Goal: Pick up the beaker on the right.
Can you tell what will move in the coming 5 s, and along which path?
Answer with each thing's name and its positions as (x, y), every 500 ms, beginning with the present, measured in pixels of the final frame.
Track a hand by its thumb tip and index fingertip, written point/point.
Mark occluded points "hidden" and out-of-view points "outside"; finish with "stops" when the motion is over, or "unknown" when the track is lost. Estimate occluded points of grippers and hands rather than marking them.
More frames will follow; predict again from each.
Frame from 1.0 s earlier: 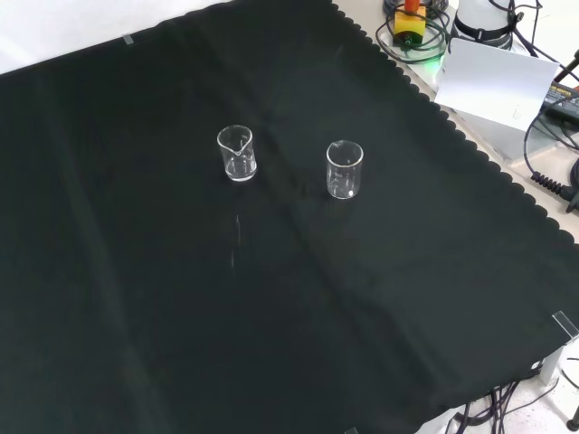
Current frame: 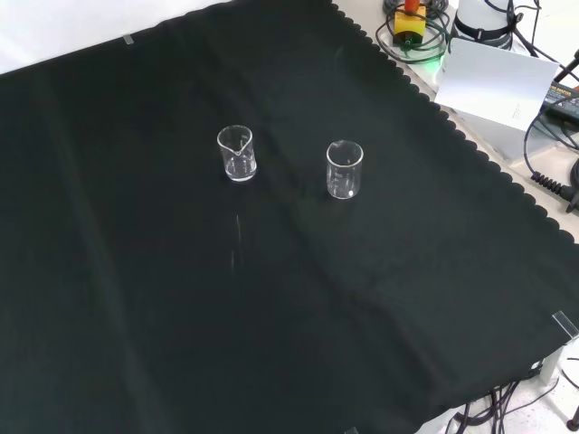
white robot hand: outside outside (276, 19)/(222, 13) (266, 64)/(208, 61) (259, 82)/(198, 77) (254, 113)/(196, 111) (256, 121)/(199, 122) (259, 133)/(204, 136) (263, 141)/(204, 146) (265, 146)/(204, 151) (264, 150)/(205, 155)

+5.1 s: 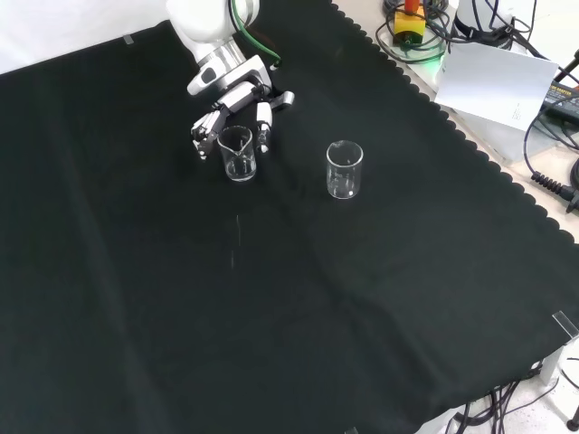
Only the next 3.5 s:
clear glass beaker: (237, 154) (237, 154) (237, 154) (236, 146) (235, 137) (233, 128) (254, 105) (275, 82)
white robot hand: (264, 151)/(205, 156) (263, 153)/(207, 159) (262, 157)/(212, 164) (260, 151)/(212, 157) (259, 144)/(210, 146) (258, 137)/(209, 136) (280, 116)/(228, 114) (301, 95)/(246, 92)

